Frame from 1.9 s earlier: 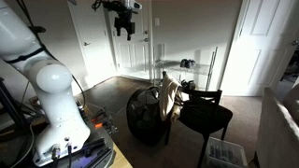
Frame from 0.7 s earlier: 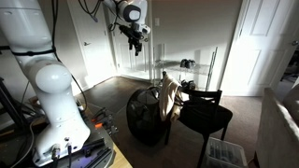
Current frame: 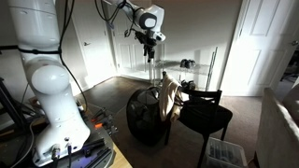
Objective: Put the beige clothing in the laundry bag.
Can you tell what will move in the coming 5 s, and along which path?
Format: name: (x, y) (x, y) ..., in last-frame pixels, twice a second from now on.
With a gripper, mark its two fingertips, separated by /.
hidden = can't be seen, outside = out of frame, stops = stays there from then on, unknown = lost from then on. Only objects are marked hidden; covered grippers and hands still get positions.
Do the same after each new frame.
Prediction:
gripper: (149, 62)/(145, 56) (154, 71)/(152, 65) (156, 80)/(155, 75) (163, 79)/(162, 74) (167, 81)/(165, 77) (169, 80)/(167, 77) (170, 79)/(168, 76) (171, 81)/(169, 78) (171, 81)/(169, 78) (172, 79)/(169, 76) (170, 80)/(169, 77)

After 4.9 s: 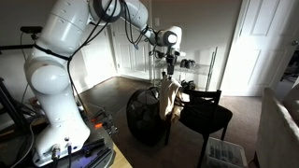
beige clothing: (171, 98) (171, 98) (171, 98) (171, 98) (171, 98) (171, 99) (171, 99) (171, 99) (171, 93) (171, 87) (168, 82)
gripper: (170, 80)/(169, 77) (169, 84)/(169, 79) (169, 83)/(170, 80) (171, 79)/(172, 75) (170, 77)/(170, 76) (169, 83)/(169, 80) (170, 86)/(170, 82) (170, 85)/(170, 84) (171, 80)/(171, 80) (169, 71)/(169, 71) (165, 68)/(165, 68)

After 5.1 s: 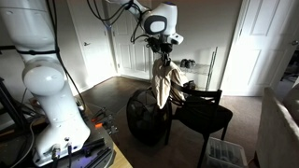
beige clothing: (167, 82) (161, 77) (155, 74) (146, 70) (139, 72) (136, 83) (136, 88) (139, 87) (142, 89) (143, 89) (140, 81)
gripper: (165, 67)/(165, 67) (158, 61)/(158, 61) (152, 58)/(152, 58) (144, 50)/(144, 50) (139, 48)/(139, 48) (137, 63)/(137, 63) (136, 70)/(136, 70) (139, 69)/(139, 69) (142, 70)/(142, 70) (142, 71)/(142, 71) (139, 61)/(139, 61)

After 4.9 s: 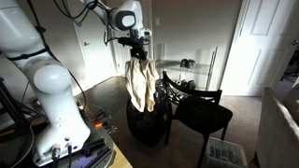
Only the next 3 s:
beige clothing: (141, 83) (134, 67) (136, 63) (141, 61) (142, 62) (145, 86) (148, 114)
gripper: (140, 64)/(140, 64) (132, 50)/(132, 50) (135, 47)/(135, 47) (139, 45)/(139, 45) (140, 46)/(140, 46) (141, 46)/(139, 47) (145, 47)/(139, 47)

